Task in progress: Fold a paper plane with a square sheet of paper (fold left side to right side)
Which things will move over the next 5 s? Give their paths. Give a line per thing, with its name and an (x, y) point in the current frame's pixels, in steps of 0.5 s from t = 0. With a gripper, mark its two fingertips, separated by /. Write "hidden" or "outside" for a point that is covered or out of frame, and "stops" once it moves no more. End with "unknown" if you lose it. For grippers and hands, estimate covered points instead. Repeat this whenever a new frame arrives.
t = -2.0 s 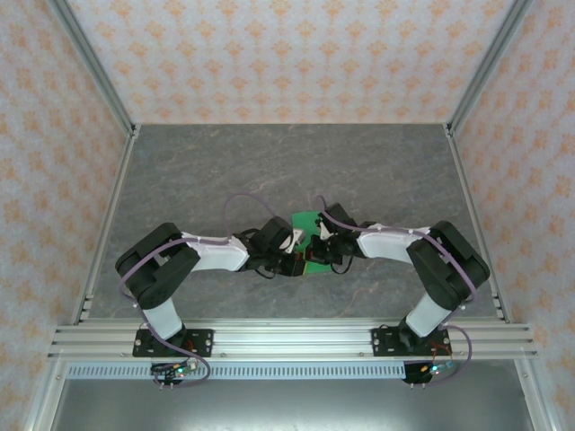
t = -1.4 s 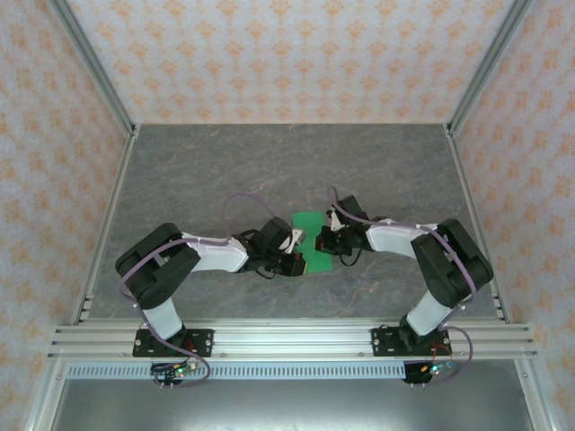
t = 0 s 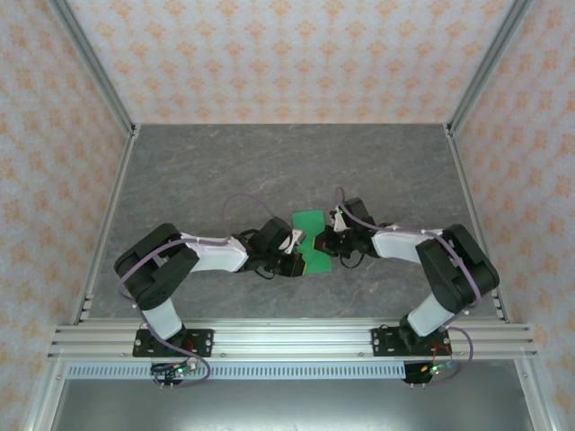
green folded paper: (312, 242) (312, 242) (312, 242) (312, 242) (312, 242) (312, 242) (312, 242) (311, 241) (310, 241) (306, 202) (303, 175)
robot's left gripper: (303, 270)/(304, 270) (312, 260)/(313, 260) (312, 261)/(312, 262) (305, 266)/(306, 266) (293, 276)/(293, 276) (281, 247)/(293, 247) (283, 244)/(297, 243) (278, 236)/(293, 236) (262, 233)/(284, 235) (261, 220)/(283, 222) (280, 197)/(286, 200)
robot's right gripper: (314, 247)/(314, 247) (314, 248)/(314, 248) (314, 248)/(315, 248) (314, 248)/(315, 248) (314, 249)/(314, 249) (315, 225)/(334, 230) (311, 240)/(329, 247) (304, 240)/(317, 246) (303, 238)/(306, 239) (311, 196)/(311, 196) (303, 181)/(303, 181)

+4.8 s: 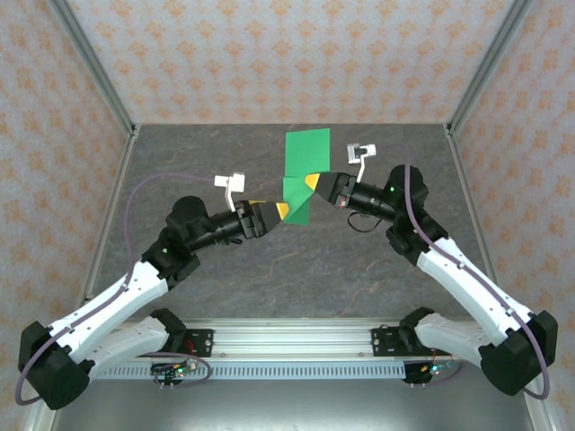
green folded paper: (305, 174) (300, 176) (297, 177) (293, 189) (267, 201) (259, 215) (268, 233) (281, 237) stops
robot's left gripper: (276, 205)/(288, 207) (281, 192)/(283, 195) (284, 194)/(285, 195) (281, 204)/(281, 205) (261, 217)/(261, 217) (258, 225)/(258, 225) (274, 242)/(274, 242) (289, 247)/(298, 251) (296, 237)/(312, 240) (257, 231)/(275, 227) (270, 235)/(281, 232)
robot's right gripper: (307, 179)/(307, 179) (300, 181)/(300, 181) (298, 181)/(298, 181) (317, 190)/(326, 191) (361, 208)/(396, 215) (379, 216)/(416, 224) (381, 220)/(418, 228) (379, 225)/(415, 233) (367, 225)/(403, 233) (329, 230)/(361, 234) (315, 239)/(346, 238)

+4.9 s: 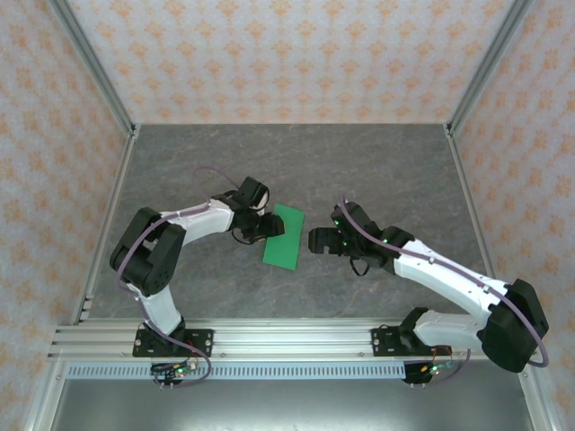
robot's left gripper: (268, 236)/(281, 233) (275, 234)/(278, 233) (274, 238)/(274, 238) (276, 237)/(276, 237) (277, 236)/(277, 236) (278, 237)/(278, 237) (276, 240)/(278, 240) (258, 232)/(273, 226) (285, 219)/(288, 218) (289, 228)/(291, 227) (289, 228)/(292, 228)
robot's right gripper: (315, 239)/(347, 239) (312, 246)/(343, 242) (306, 254)/(337, 245) (301, 275)/(328, 256) (289, 285)/(312, 261) (282, 271)/(293, 258) (286, 266)/(286, 266) (288, 268)/(288, 268) (286, 267)/(286, 267) (288, 262)/(288, 262) (296, 254)/(296, 254)

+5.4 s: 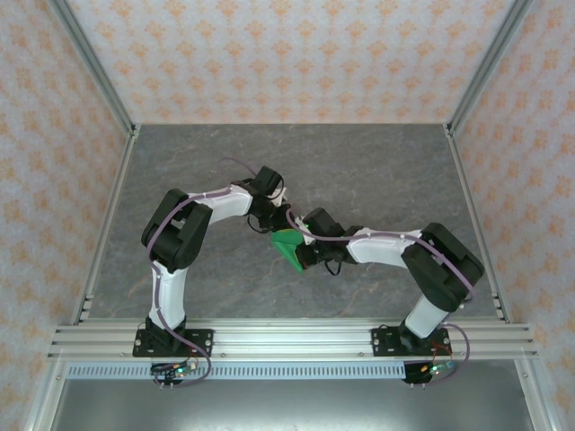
robot's left gripper: (291, 229)/(293, 229) (291, 229)/(293, 229) (291, 229)/(292, 229) (291, 229)/(292, 229) (291, 229)/(292, 229) (290, 229)/(293, 229) (287, 223)/(294, 222) (272, 203)/(282, 202) (260, 231)/(267, 229) (274, 242)/(280, 241) (281, 249)/(286, 248)

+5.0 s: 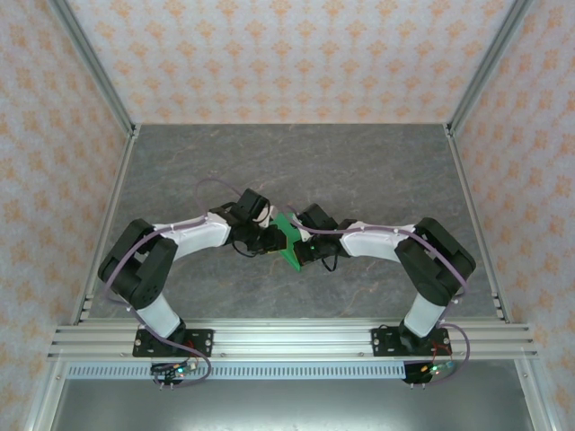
robot's right gripper: (299, 254)/(299, 254) (299, 254)/(299, 254) (299, 254)/(299, 254) (299, 254)/(299, 254) (300, 254)/(300, 254) (305, 242)/(321, 237) (301, 256)/(314, 255) (293, 255)/(303, 256) (292, 248)/(299, 250) (293, 251)/(297, 253) (292, 258)/(295, 260)

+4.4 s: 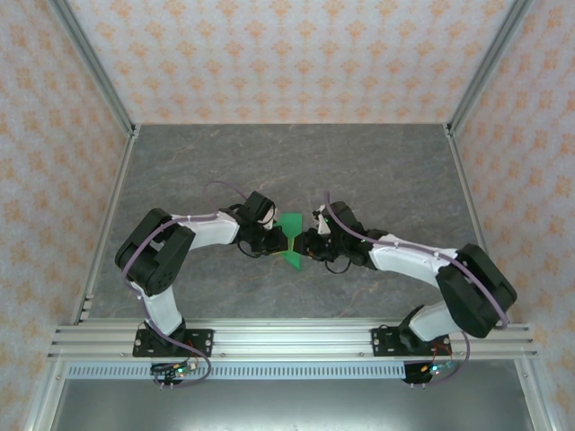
robot's right gripper: (293, 248)/(298, 249) (292, 257)/(296, 259) (288, 261)/(292, 263) (289, 263)/(293, 265) (290, 264)/(294, 266) (290, 266)/(294, 268) (293, 269)/(297, 271) (305, 271)/(310, 273) (299, 265)/(299, 266) stops

